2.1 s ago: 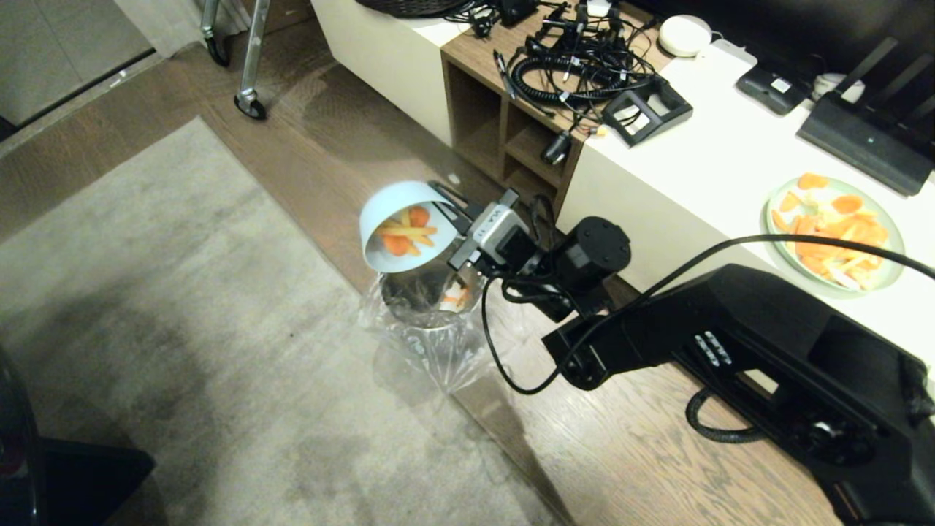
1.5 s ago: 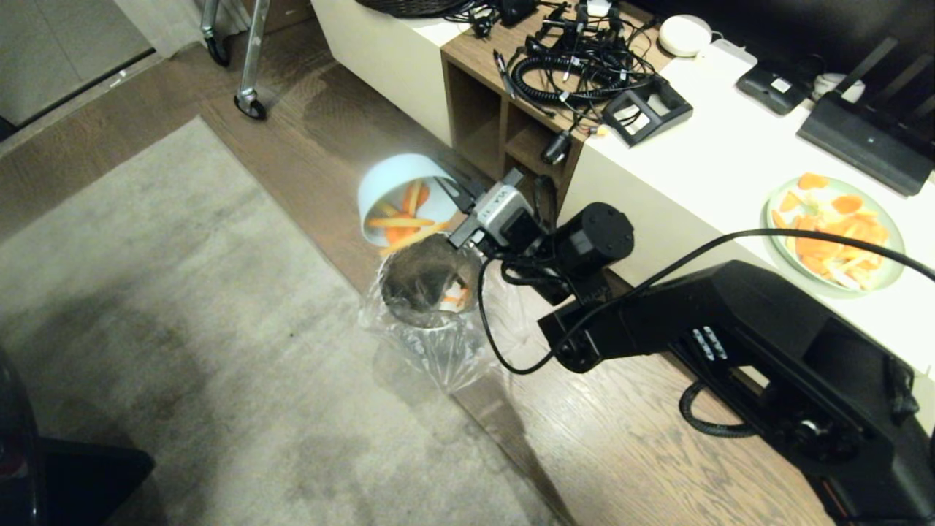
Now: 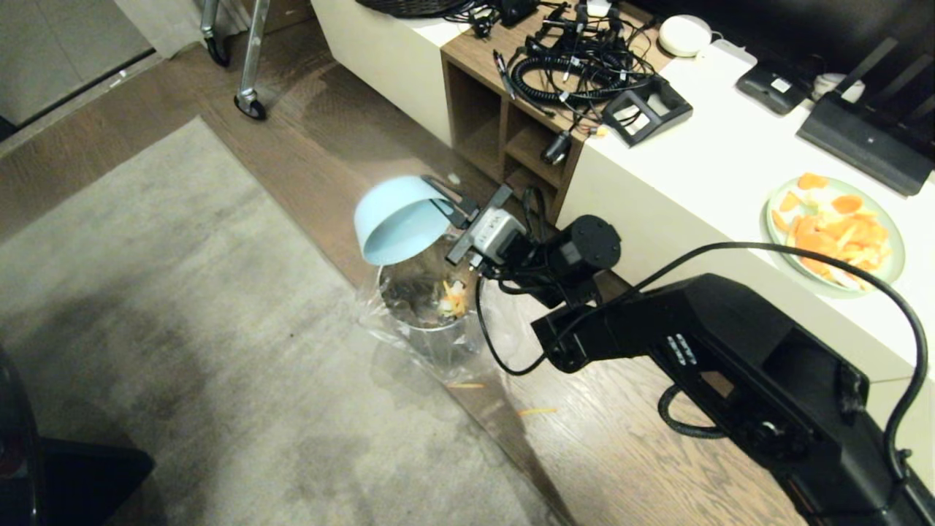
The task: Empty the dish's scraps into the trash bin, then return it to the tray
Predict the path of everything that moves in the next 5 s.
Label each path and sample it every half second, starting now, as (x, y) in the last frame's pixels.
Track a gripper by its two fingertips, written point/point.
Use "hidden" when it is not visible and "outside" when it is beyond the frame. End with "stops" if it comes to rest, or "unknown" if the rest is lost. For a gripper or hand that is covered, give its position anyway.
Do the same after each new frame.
light blue bowl: (403, 221) (406, 229) (460, 234) (519, 239) (625, 301) (740, 398) (811, 449) (854, 480) (879, 501) (904, 522) (904, 525)
robot's right gripper: (418, 179)/(421, 176) (420, 188)/(423, 184) (436, 214)/(438, 211) (525, 194)/(527, 191) (646, 261)/(649, 259) (770, 380)/(773, 379) (853, 429)/(857, 430) (909, 490)/(914, 490) outside outside outside

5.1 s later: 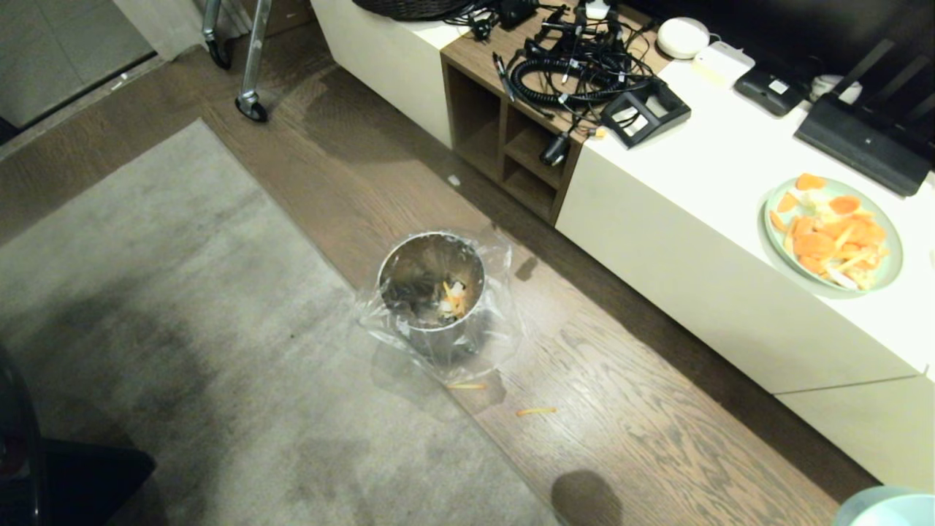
fries and carrot scraps: (453, 298) (453, 298) (453, 298) (453, 298) (453, 298) (453, 301) (454, 316) (455, 336) (456, 357) (456, 376) (456, 382)

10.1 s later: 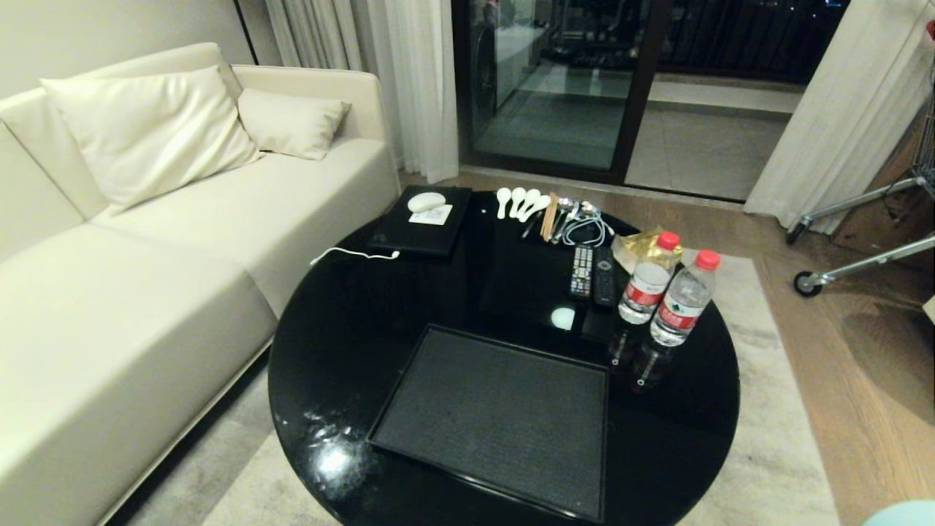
light blue bowl: (915, 525) (926, 525) (927, 524) (825, 487) (662, 428) (561, 424) (530, 429) (520, 425) stops
robot's right gripper: outside outside outside (845, 428)/(847, 424) (666, 389)/(668, 387) (574, 405)/(577, 404) (553, 420)/(556, 420) (541, 415)/(551, 414) (528, 402)/(567, 399) (544, 365)/(599, 359) (631, 333)/(667, 334)

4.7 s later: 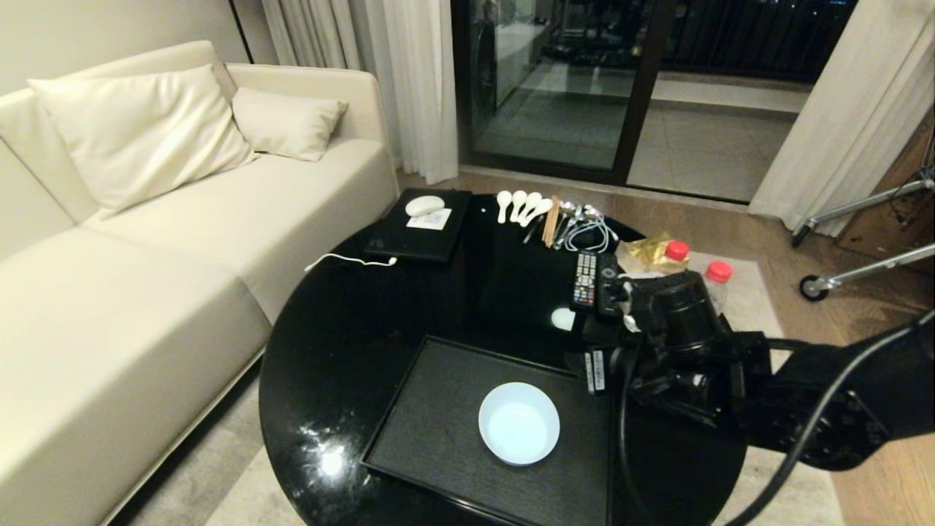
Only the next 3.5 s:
robot's right gripper: (567, 357)/(622, 351) (690, 333)/(694, 333) (895, 351)/(897, 351) outside outside outside stops

